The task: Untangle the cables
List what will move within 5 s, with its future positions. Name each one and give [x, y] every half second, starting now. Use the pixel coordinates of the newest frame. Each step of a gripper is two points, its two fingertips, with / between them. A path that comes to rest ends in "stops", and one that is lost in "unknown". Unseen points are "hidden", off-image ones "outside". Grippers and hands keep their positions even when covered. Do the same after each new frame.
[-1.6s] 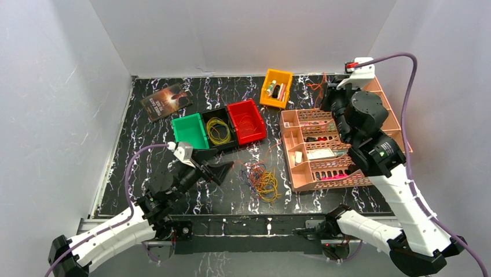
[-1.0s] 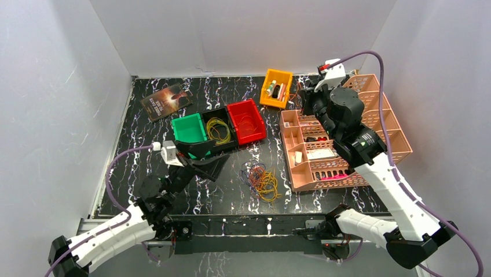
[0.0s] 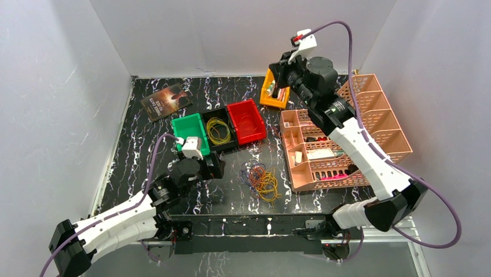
orange cable: [274, 125] [271, 133] [269, 140] [266, 147] [270, 141] [274, 125] [270, 111] [257, 113] [247, 118] [247, 123] [247, 126]
robot's right gripper: [271, 64]/[271, 64] [269, 77]/[271, 76] [271, 115]/[280, 113] [267, 132]/[279, 127] [271, 136]/[279, 132] [279, 124]/[279, 124] [285, 98]/[285, 98] [267, 88]/[267, 88] [251, 90]/[251, 90] [245, 97]/[245, 97] [243, 103]/[243, 103]

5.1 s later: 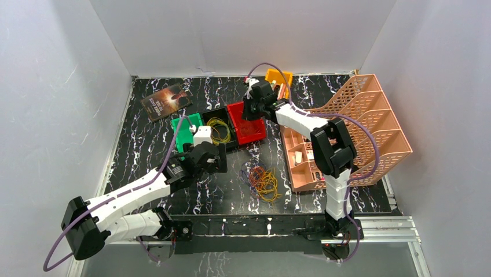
yellow cable: [267, 186] [267, 186] [267, 186] [267, 186] [267, 186] [267, 186] [271, 183] [274, 177] [269, 166] [266, 161] [265, 160]
robot's left gripper: [202, 159]/[224, 160] [202, 159]/[225, 160] [208, 152]/[230, 155] [218, 147]/[239, 153] [219, 144]/[240, 152] [220, 145]/[240, 152] [222, 145]/[242, 153] [229, 139]/[247, 151] [240, 131]/[256, 148] [252, 128]/[267, 147] [260, 133]/[270, 142]
robot's right gripper: [242, 117]/[243, 117] [242, 119]/[249, 118] [255, 115]/[267, 112] [273, 148]/[284, 149] [269, 165]/[278, 168] [268, 171]/[273, 173] [274, 165]/[274, 165] [269, 147]/[269, 147] [270, 128]/[270, 128] [267, 129]/[267, 129] [263, 123]/[263, 123]

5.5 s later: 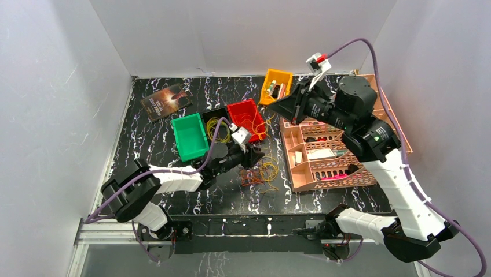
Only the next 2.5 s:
yellow cable: [265, 153] [272, 144] [277, 133] [280, 125] stops
robot's left gripper: [261, 149]/[264, 152] [257, 162]/[257, 163] [254, 171]/[255, 171] [247, 163]/[255, 169] [251, 147]/[261, 159] [269, 154]/[270, 155]
robot's right gripper: [268, 105]/[268, 105] [287, 80]/[287, 80] [299, 60]/[299, 60] [302, 52]/[302, 52] [299, 56]/[299, 56] [302, 58]/[302, 58]

